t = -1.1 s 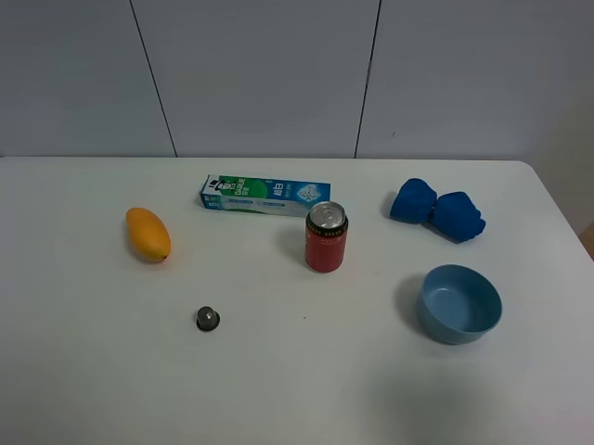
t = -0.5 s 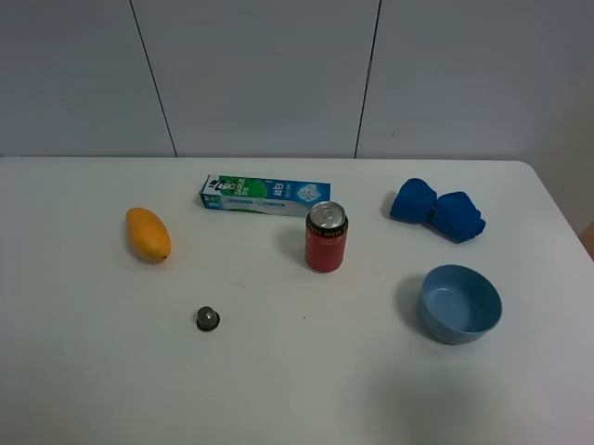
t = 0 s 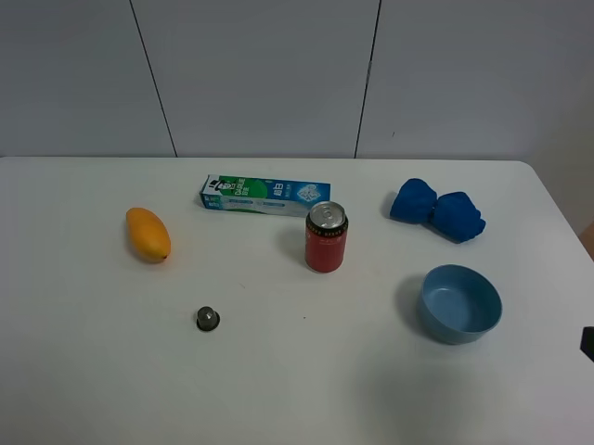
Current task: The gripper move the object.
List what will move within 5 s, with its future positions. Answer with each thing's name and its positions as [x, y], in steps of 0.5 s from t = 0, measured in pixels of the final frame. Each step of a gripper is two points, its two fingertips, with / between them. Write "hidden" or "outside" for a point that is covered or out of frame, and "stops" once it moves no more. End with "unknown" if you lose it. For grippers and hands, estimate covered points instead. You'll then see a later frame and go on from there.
blue bowl: [459, 304] [459, 304] [459, 304] [459, 304] [459, 304] [459, 304] [459, 304] [459, 305] [457, 299] [462, 277] [485, 215]
black robot gripper: [581, 339]/[592, 369] [515, 330]/[576, 365] [469, 307]/[520, 322] [433, 311]/[475, 321] [424, 318]/[462, 325] [416, 326]/[451, 330] [412, 331]/[438, 332] [413, 335]/[426, 328] [416, 324]/[427, 317] [429, 313]/[439, 305] [447, 251]/[456, 243]

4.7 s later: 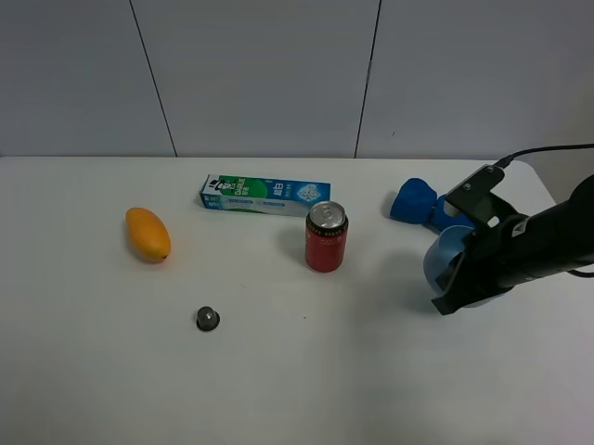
blue bowl: [468, 266] [498, 175] [496, 136] [475, 133] [453, 142] [430, 157] [413, 168] stops
black robot gripper: [436, 309]/[445, 299] [455, 205]/[464, 199] [448, 158]/[457, 154] [429, 153]/[437, 149] [421, 150]/[431, 149] [417, 144]/[433, 148] [422, 118]/[444, 125] [441, 67]/[469, 74] outside outside [575, 338]/[592, 369]

